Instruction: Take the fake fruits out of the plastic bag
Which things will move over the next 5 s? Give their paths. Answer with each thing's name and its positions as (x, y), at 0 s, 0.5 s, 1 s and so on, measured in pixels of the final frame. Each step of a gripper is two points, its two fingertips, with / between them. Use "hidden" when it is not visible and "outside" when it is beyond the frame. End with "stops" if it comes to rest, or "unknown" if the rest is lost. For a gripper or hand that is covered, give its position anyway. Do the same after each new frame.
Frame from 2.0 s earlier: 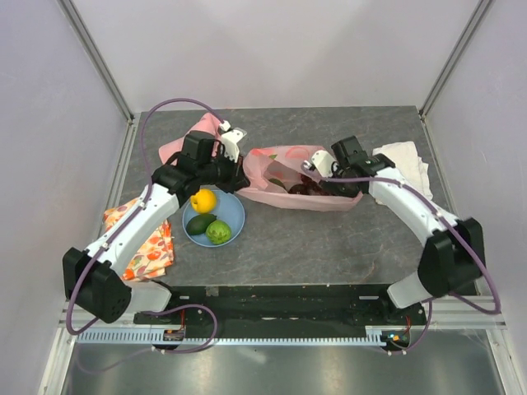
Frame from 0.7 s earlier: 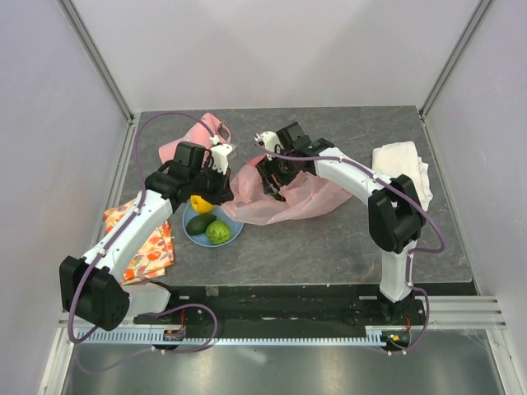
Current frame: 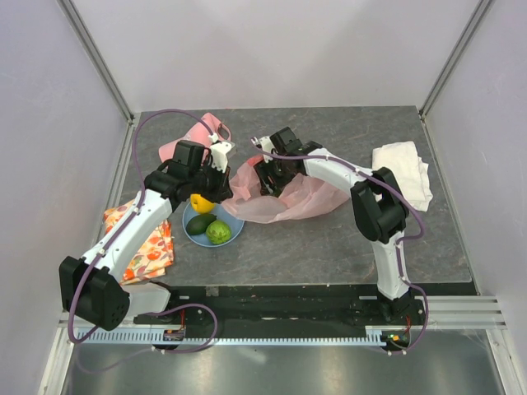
pink plastic bag: (285, 190) (287, 185) (289, 179) (285, 174) (284, 172) (283, 174) (283, 176) (283, 176) (282, 183) (285, 191) (288, 191)
green avocado: hidden hidden (241, 188) (228, 193) (216, 187) (224, 201) stops
robot's left gripper: (232, 194)/(232, 194) (232, 194)/(232, 194) (238, 164)/(238, 164) (214, 140)/(228, 139) (196, 136)/(213, 134) (182, 133)/(204, 133) (183, 131)/(204, 131) (203, 147)/(222, 148) (232, 163)/(237, 164) (238, 182)/(238, 182) (240, 183)/(240, 183)
robot's right gripper: (264, 193)/(276, 185) (280, 170)/(291, 161) (248, 183)/(253, 169) (223, 193)/(228, 184) (210, 186)/(216, 176) (221, 203)/(228, 194) (219, 206)/(233, 192) (251, 166)/(265, 153) (288, 211)/(304, 195) (320, 218)/(332, 195) (280, 196)/(286, 181)

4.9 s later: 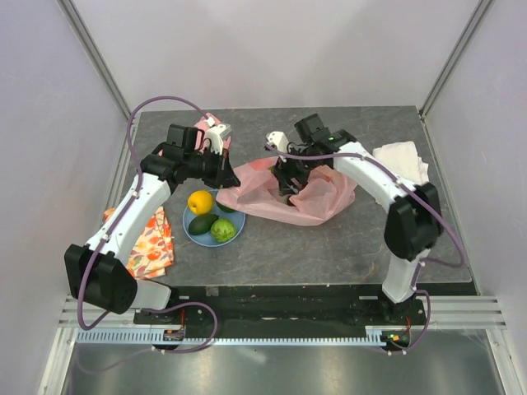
dark purple round fruit: (292, 198) (293, 198) (288, 183) (281, 162) (254, 189) (244, 217) (243, 220) (242, 219) (241, 219) (236, 219) (233, 219)
robot's left gripper: (240, 183)/(240, 183) (240, 183)/(240, 183) (241, 183)/(241, 183) (241, 182)/(241, 182) (216, 148)/(232, 152) (192, 149)/(209, 154) stops
robot's right gripper: (280, 193)/(286, 178) (289, 206)/(299, 189) (292, 198)/(298, 187) (280, 161)/(288, 148) (253, 191)/(255, 178) (240, 219)/(241, 208) (233, 225)/(233, 214) (236, 225)/(239, 216) (238, 218)/(241, 208) (232, 219)/(236, 209) (227, 224)/(234, 210)

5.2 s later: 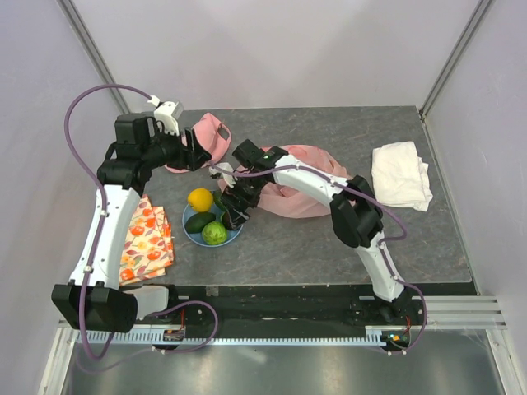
pink plastic bag: (288, 181) (288, 182) (287, 182) (289, 177) (289, 175) (290, 174) (291, 170) (293, 163) (293, 158) (293, 148) (293, 138)
bunch of red grapes: hidden hidden hidden hidden hidden hidden hidden (283, 155) (286, 153) (287, 149) (288, 143)
robot's left gripper: (194, 151)/(211, 155) (206, 159)/(225, 165) (229, 174)/(242, 184) (244, 157)/(244, 157) (251, 79)/(251, 79) (240, 140)/(240, 140) (251, 170)/(251, 170) (262, 143)/(262, 143) (260, 139)/(260, 139) (261, 147)/(261, 147) (263, 152)/(263, 152)
robot's right gripper: (234, 227)/(241, 210) (276, 181)/(288, 163) (299, 187)/(315, 167) (317, 172)/(317, 172) (329, 89)/(329, 89) (354, 134)/(354, 134) (328, 161)/(345, 141) (289, 193)/(293, 186) (300, 184)/(310, 173) (307, 167)/(324, 152) (307, 142)/(322, 131)

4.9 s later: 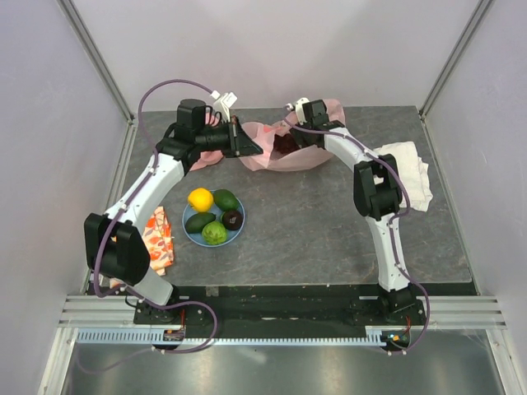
pink plastic bag: (294, 138) (293, 138) (294, 144) (293, 149) (289, 150) (285, 151) (280, 153) (287, 159) (292, 163) stops
yellow lemon: hidden hidden (319, 156) (281, 183) (236, 208) (215, 212) (210, 211) stops
bunch of red grapes: (287, 144) (290, 142) (290, 143) (287, 142) (295, 146) (298, 148) hidden hidden hidden hidden hidden
robot's left gripper: (262, 151)/(262, 151) (263, 154)/(263, 154) (261, 157)/(261, 157) (242, 143)/(253, 144) (192, 133)/(209, 138) (188, 141)/(204, 143) (193, 136)/(208, 137) (233, 162)/(246, 170) (234, 175)/(249, 185) (252, 201)/(267, 216) (264, 212)/(269, 215)
robot's right gripper: (307, 145)/(325, 133) (311, 146)/(320, 140) (311, 166)/(320, 159) (261, 182)/(264, 170) (216, 221)/(217, 210) (207, 220)/(209, 197) (243, 194)/(248, 167) (303, 208)/(317, 188) (303, 194)/(318, 174) (291, 183)/(306, 166) (290, 181)/(304, 165)

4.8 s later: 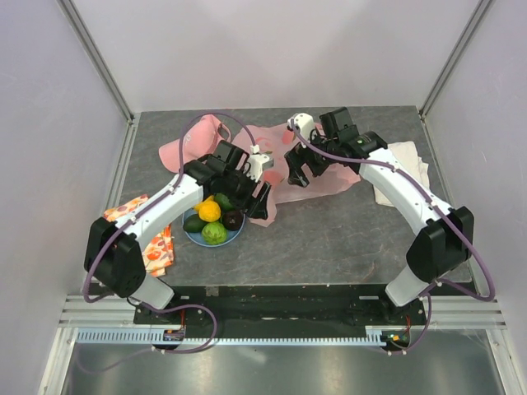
pink plastic bag: (292, 166) (294, 166) (304, 161) (294, 160) (288, 150) (297, 158) (307, 170) (301, 179) (301, 186) stops
bunch of red grapes: hidden hidden hidden (284, 151) (284, 147) (284, 142) (287, 137) (298, 126) (276, 146) (224, 207) (208, 212)
robot's left gripper: (253, 206)/(267, 217) (265, 197)/(265, 197) (274, 165)/(274, 165) (268, 164)/(268, 164) (268, 167)/(268, 167) (264, 166)/(264, 166) (258, 156)/(267, 158) (225, 130)/(243, 143) (208, 123)/(228, 136) (162, 114)/(187, 127) (168, 126)/(192, 139)
robot's right gripper: (290, 181)/(305, 164) (294, 178)/(303, 167) (295, 182)/(300, 176) (289, 165)/(302, 154) (285, 148)/(295, 140) (292, 150)/(292, 150) (289, 134)/(289, 134) (306, 113)/(306, 113) (275, 144)/(275, 144) (221, 204)/(221, 204) (210, 197)/(210, 197)

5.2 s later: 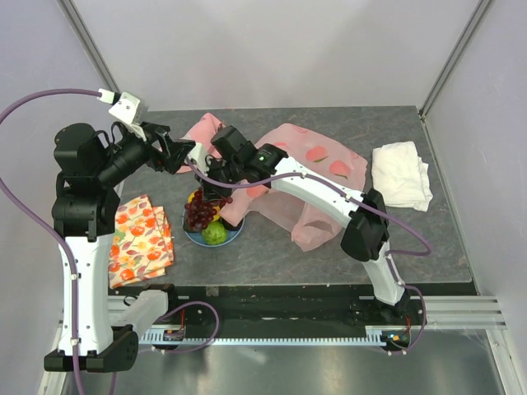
pink plastic bag: (301, 186) (301, 185) (302, 185) (303, 184) (304, 184) (311, 182) (316, 175) (317, 167) (310, 163) stops
bunch of red grapes: (204, 210) (203, 203) (201, 208) (204, 215) (209, 220) (244, 233) (257, 238) stops
robot's left gripper: (170, 127)/(194, 140) (168, 126)/(191, 139) (166, 122)/(189, 134) (160, 123)/(184, 133) (161, 125)/(184, 134) (164, 124)/(186, 131) (164, 124)/(186, 132) (167, 123)/(188, 130) (167, 125)/(187, 131) (163, 128)/(184, 134) (163, 127)/(184, 133)
robot's right gripper: (205, 197)/(205, 197) (205, 189)/(205, 189) (207, 191)/(207, 191) (207, 201)/(207, 201) (208, 208)/(213, 185) (225, 212)/(232, 184) (279, 210)/(290, 189) (295, 182)/(308, 161) (282, 251)/(270, 225) (264, 252)/(252, 240) (254, 237)/(254, 237)

